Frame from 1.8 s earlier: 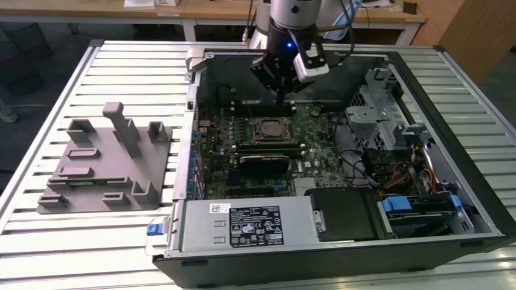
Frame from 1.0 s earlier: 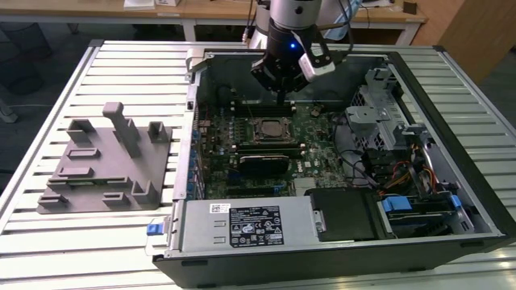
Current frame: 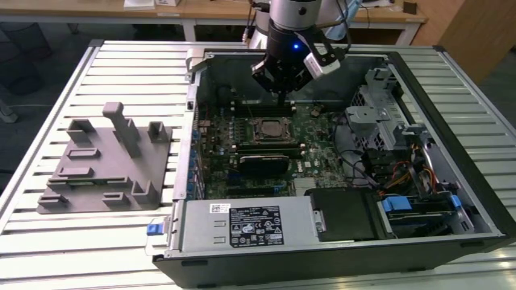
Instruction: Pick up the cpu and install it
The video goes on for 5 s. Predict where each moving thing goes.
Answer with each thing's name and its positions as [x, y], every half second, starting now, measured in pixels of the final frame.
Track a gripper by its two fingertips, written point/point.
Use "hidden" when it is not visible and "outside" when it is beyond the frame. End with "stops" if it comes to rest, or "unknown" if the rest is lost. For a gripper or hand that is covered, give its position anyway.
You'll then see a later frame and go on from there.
gripper: [278, 109]/[278, 109] [273, 109]/[272, 109] [269, 109]/[268, 109] [262, 109]/[262, 109] [256, 110]/[255, 110] [252, 110]/[252, 110] [249, 110]/[248, 110] [245, 110]/[245, 110] [244, 110]/[244, 110] stops

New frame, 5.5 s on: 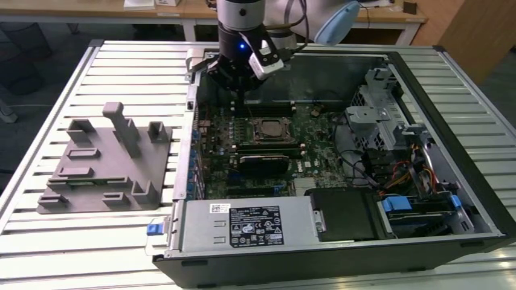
metal CPU socket lever: [248, 111] [251, 110] [257, 110] [265, 112] stops
gripper: [240, 107]/[240, 107] [244, 104]/[243, 104] [254, 104]/[253, 104] [261, 105]/[260, 105] [260, 103]/[260, 103] [261, 104]/[260, 104] [262, 106]/[261, 106] [263, 107]/[262, 107] [263, 109]/[263, 109] stops

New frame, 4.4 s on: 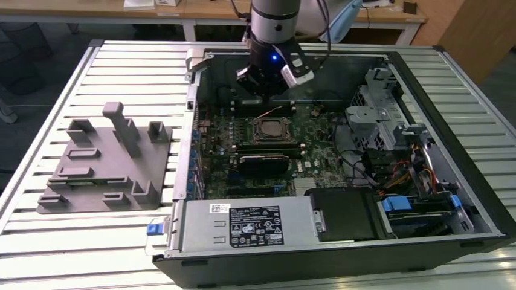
gripper: [264, 110]/[263, 110] [265, 111]/[265, 111] [266, 112]/[266, 112] [267, 112]/[266, 112] [267, 113]/[267, 113] [268, 113]/[268, 113] [268, 114]/[268, 114] [270, 114]/[269, 114] [271, 115]/[271, 115] stops

